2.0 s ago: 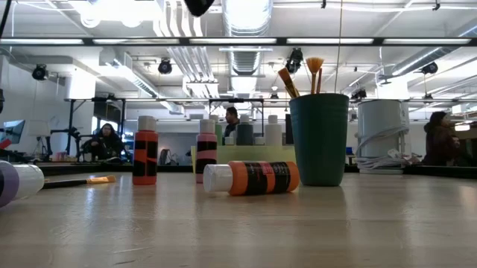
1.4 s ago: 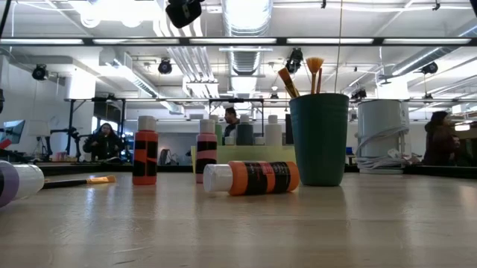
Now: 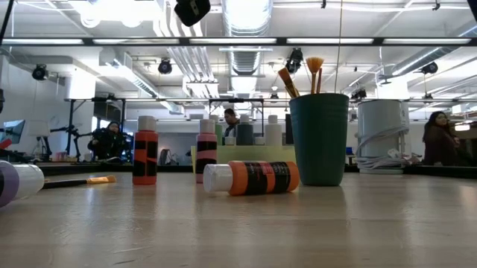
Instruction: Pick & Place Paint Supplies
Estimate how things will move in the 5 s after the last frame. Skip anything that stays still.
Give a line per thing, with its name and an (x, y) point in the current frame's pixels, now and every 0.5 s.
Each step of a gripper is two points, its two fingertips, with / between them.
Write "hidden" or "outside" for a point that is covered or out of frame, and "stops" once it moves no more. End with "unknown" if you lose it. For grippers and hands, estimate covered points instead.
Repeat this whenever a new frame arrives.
dark blue paint bottle: hidden hidden hidden hidden (238, 24) (269, 77) (275, 130) (276, 139) (277, 148) (277, 154) (277, 155)
robot's left gripper: outside outside outside outside (192, 8)/outside outside outside stops
robot's right gripper: outside outside outside outside outside/(262, 6) (273, 71)/(278, 74) (272, 114)/(278, 116) (277, 131)/(282, 131) (275, 145)/(280, 144) stops

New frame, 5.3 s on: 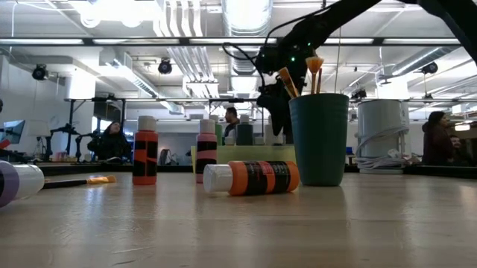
robot's left gripper: outside outside outside outside (139, 18)/(143, 5) (129, 43)/(131, 34) (177, 70)/(177, 56) (192, 106)/(189, 97) (201, 123)/(199, 117) (207, 128)/(205, 121) (211, 131)/(208, 124)
robot's right gripper: (275, 135)/(283, 135) (280, 96)/(289, 96) (281, 51)/(286, 54) (272, 4)/(274, 8) outside outside outside outside outside outside outside

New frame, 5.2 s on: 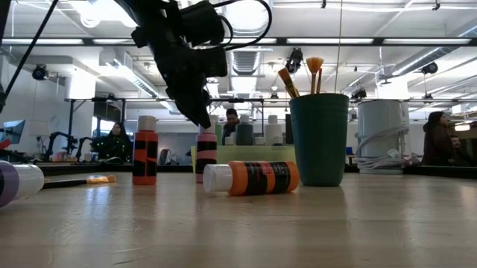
pink paint bottle: (206, 151) (205, 151) (210, 133) (216, 105) (209, 115) (205, 138) (208, 145) (209, 152) (210, 155) stops
robot's left gripper: (211, 131)/(210, 125) (211, 130)/(210, 126) (211, 112)/(210, 107) (221, 81)/(223, 78) (208, 101)/(211, 98) (203, 126)/(207, 125) (206, 128)/(210, 127) (207, 138)/(211, 137) (206, 141)/(211, 140) (203, 141)/(212, 139) (202, 124)/(211, 122)
robot's right gripper: outside outside outside outside outside/(319, 2) stops

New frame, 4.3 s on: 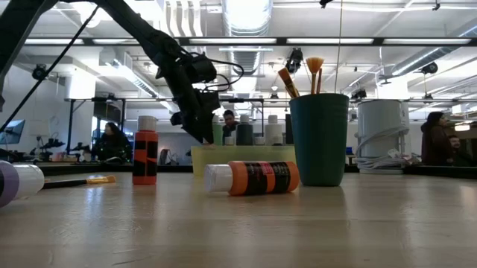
black-handled paintbrush: (31, 183) (31, 183) (31, 183) (31, 183) (31, 183) (31, 183) (31, 183) (31, 183) (32, 183) (33, 184) (45, 164)
robot's left gripper: (204, 142)/(211, 141) (208, 131)/(217, 129) (185, 103)/(193, 99) (150, 44)/(156, 32) (101, 25)/(112, 13) (72, 51)/(94, 47) (42, 106)/(68, 110) (39, 147)/(68, 149) (33, 175)/(64, 176) (21, 184)/(53, 184) (30, 184)/(47, 185)
robot's right gripper: (314, 0)/(320, 5) outside/(321, 6) outside/(321, 6) outside/(318, 4) (300, 1)/(304, 6) (303, 5)/(305, 11) (310, 12)/(311, 16) stops

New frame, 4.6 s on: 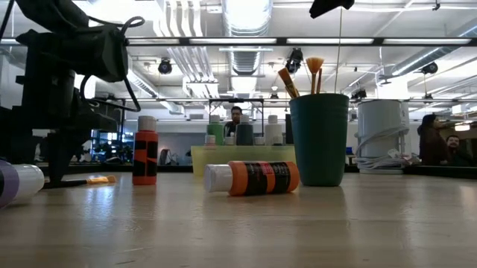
black-handled paintbrush: (33, 184) (48, 159) (63, 134) (78, 109) (178, 6) (227, 2) (244, 2) (261, 2) (271, 2) (284, 3) (307, 5)
robot's left gripper: (21, 184)/(53, 184) (34, 184)/(45, 184) (52, 179)/(52, 179) (82, 111)/(83, 111) outside outside outside outside outside outside outside
robot's right gripper: (310, 15)/(311, 18) (310, 15)/(311, 17) (310, 14)/(312, 18) (301, 3)/(302, 8) outside outside outside outside outside outside outside

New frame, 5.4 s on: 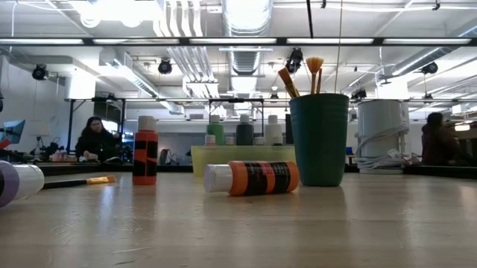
black-handled paintbrush: (309, 10) (315, 31) (314, 64) (313, 97) (312, 122) (309, 126) stops
robot's left gripper: outside outside outside outside outside outside outside outside (138, 33)/(142, 20) (124, 72)/(123, 57) (133, 95)/(125, 87)
robot's right gripper: outside outside (303, 36)/(303, 36) (300, 66)/(300, 67) (295, 92)/(295, 92) (296, 83)/(298, 88) outside outside outside outside outside

